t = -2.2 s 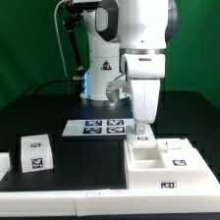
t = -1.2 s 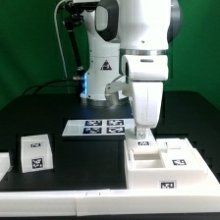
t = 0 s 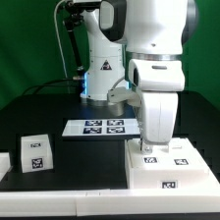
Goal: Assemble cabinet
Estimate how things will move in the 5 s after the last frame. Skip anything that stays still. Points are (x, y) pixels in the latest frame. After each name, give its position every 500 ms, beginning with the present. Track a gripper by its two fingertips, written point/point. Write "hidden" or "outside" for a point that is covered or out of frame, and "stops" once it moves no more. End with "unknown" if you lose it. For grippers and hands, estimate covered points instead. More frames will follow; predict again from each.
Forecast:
gripper: (146, 151)/(145, 150) (146, 153)/(146, 152) (150, 156)/(147, 147) (146, 128)/(150, 119) (147, 120)/(155, 113) (137, 121)/(162, 116) (135, 123)/(169, 118) (128, 132)/(167, 128) (127, 136)/(167, 132) (129, 152)/(169, 148) (130, 161)/(169, 157)

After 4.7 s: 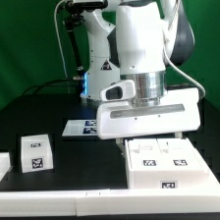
white cabinet door panel: (146, 154) (146, 154) (141, 152) (137, 147) (137, 142) (138, 141) (139, 141) (143, 145) (146, 154) (146, 159) (146, 159)
white cabinet body: (164, 164) (164, 164) (158, 163) (153, 157) (153, 148) (154, 145) (156, 144) (159, 146) (162, 152) (163, 154) (163, 154)
gripper: (130, 159)/(170, 154) (136, 161)/(163, 158) (144, 160)/(152, 159) (140, 144)/(140, 144) (140, 122)/(140, 122) (146, 110)/(146, 110) (152, 101)/(153, 101) (154, 101)/(154, 101) (157, 99)/(157, 99) (136, 111)/(159, 108) (76, 125)/(111, 121)

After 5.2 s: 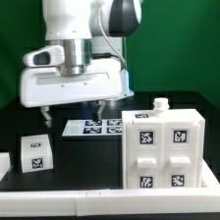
white cabinet top block: (36, 153) (36, 153) (36, 153) (36, 153) (36, 153) (36, 153) (41, 152) (55, 129) (83, 99) (108, 85) (112, 88)
gripper: (57, 126)/(95, 121) (36, 129)/(75, 124) (24, 132)/(63, 127) (18, 139)/(55, 133) (15, 146)/(53, 140) (17, 152)/(54, 146) (25, 152)/(51, 147) (36, 131)/(62, 127) (68, 97)/(97, 94) (86, 87)/(119, 84) (93, 87)/(125, 84)

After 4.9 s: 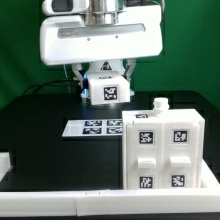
white cabinet top block: (108, 88) (129, 87) (150, 87) (160, 88) (162, 90) (167, 89) (166, 94) (167, 97) stops
gripper: (88, 88)/(120, 85) (120, 86)/(154, 83) (136, 87)/(171, 83) (137, 93)/(172, 89) (141, 96)/(176, 91) (144, 94)/(178, 90) (142, 97)/(176, 93) (141, 106)/(175, 101) (142, 106)/(177, 101) (131, 98)/(180, 91) (129, 92)/(176, 87)

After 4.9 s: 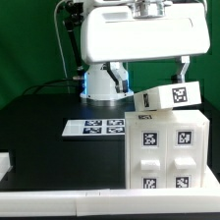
white cabinet top block: (168, 97) (168, 97) (168, 97) (168, 97) (167, 97) (162, 96) (164, 96) (166, 97) (166, 99) (164, 99) (164, 99)
gripper: (127, 91)/(174, 86) (134, 99)/(181, 93) (143, 103)/(181, 97) (146, 103)/(179, 98) (145, 103)/(181, 98) (148, 102)/(184, 99) (151, 101)/(183, 99) (154, 102)/(178, 100) (163, 101)/(168, 101) (167, 99)/(163, 104) (169, 96)/(162, 104)

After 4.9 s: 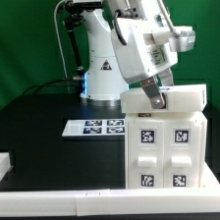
white cabinet top block: (164, 99) (164, 99) (164, 99) (164, 99) (164, 99) (164, 99) (164, 99) (164, 99) (164, 100) (166, 101) (168, 101)
gripper: (169, 98)/(162, 104) (171, 84)/(163, 89) (171, 75)/(164, 76) (154, 80)/(184, 71) (149, 80)/(196, 66) (140, 84)/(192, 72) (143, 85)/(182, 78) (152, 90)/(173, 86) (152, 99)/(174, 94) (151, 99)/(169, 95) (146, 99)/(174, 95)

